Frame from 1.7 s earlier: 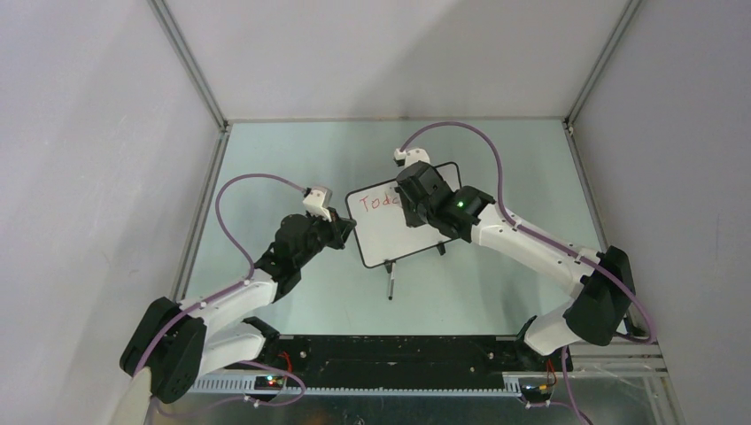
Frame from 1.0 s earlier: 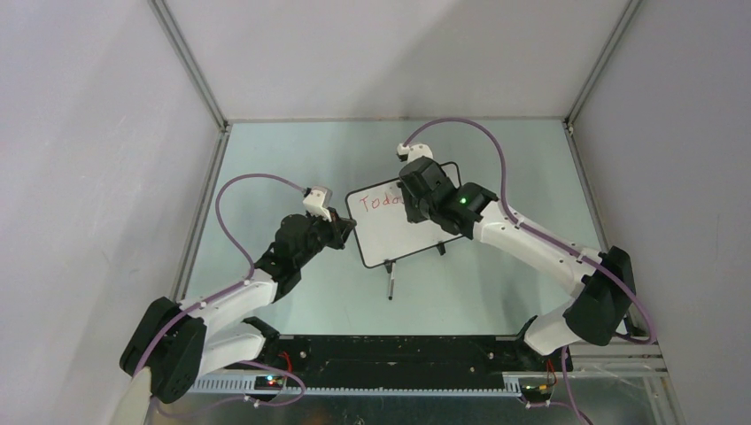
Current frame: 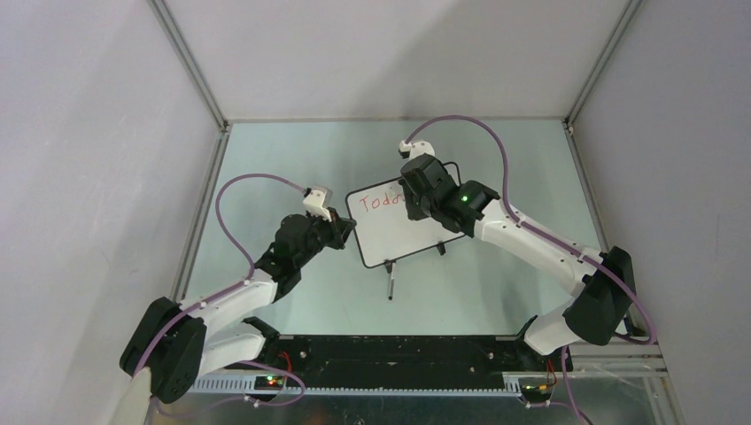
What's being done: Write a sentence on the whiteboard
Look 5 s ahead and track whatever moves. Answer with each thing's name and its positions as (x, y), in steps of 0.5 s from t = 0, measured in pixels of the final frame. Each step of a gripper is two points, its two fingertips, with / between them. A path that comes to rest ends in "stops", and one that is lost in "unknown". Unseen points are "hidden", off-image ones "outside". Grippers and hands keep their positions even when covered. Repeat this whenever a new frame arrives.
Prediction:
red-ink marker: (412, 201) (413, 202) (415, 205) (421, 207) (433, 207) (430, 207) stops

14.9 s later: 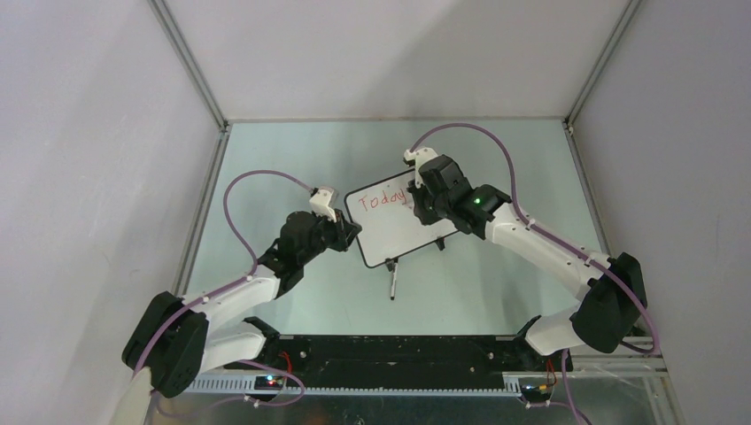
red-ink marker: (420, 209) (429, 207) (439, 211) (435, 211) (432, 213) (433, 215) (434, 218) (434, 218) (437, 213) (439, 208) (441, 202)
robot's left gripper: (356, 226)/(360, 227) (354, 225)/(359, 226) (339, 222)/(354, 227) (335, 215)/(356, 220) (338, 203)/(353, 206) (349, 191)/(358, 196) (351, 195)/(355, 197) stops
robot's right gripper: (417, 211)/(419, 210) (421, 204)/(423, 203) (432, 207)/(434, 206) (432, 209)/(434, 208) (428, 212)/(430, 211) (428, 214)/(429, 213) (427, 215)/(429, 214) (429, 214)/(431, 213) (430, 210)/(432, 209) (435, 207)/(437, 206) (442, 207)/(444, 206)

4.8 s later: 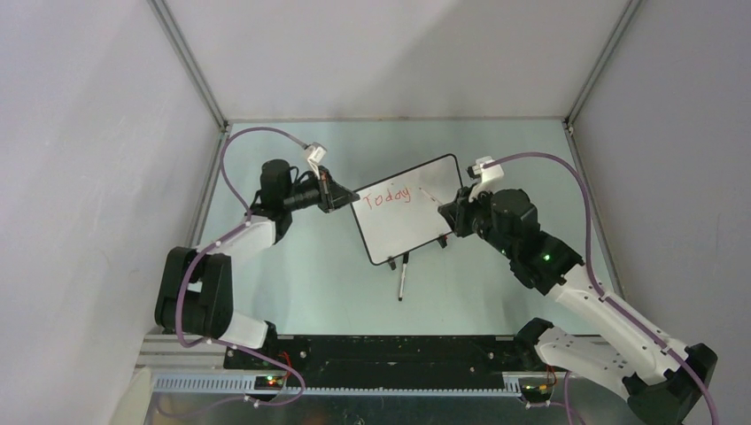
red-ink marker: (441, 204) (440, 197) (447, 191) (473, 181) (504, 172) (493, 183) (479, 195) (478, 204) (484, 212) (489, 212) (490, 211)
robot's left gripper: (358, 196)/(358, 196) (356, 197)/(356, 197) (358, 194)/(358, 194) (341, 207)/(361, 211) (343, 234)/(366, 235) (346, 232)/(364, 231) (348, 231)/(363, 230) (347, 224)/(359, 223) (360, 218)/(371, 218) (363, 210)/(374, 211) (342, 214)/(361, 214)
robot's right gripper: (442, 206)/(444, 206) (438, 203)/(440, 203) (437, 184)/(439, 183) (463, 180)/(465, 180) (510, 164)/(512, 165) (482, 183)/(483, 184) (466, 193)/(467, 194) (466, 202)/(467, 203) (470, 209)/(472, 209) (478, 209)/(480, 210) (487, 207)/(488, 208)

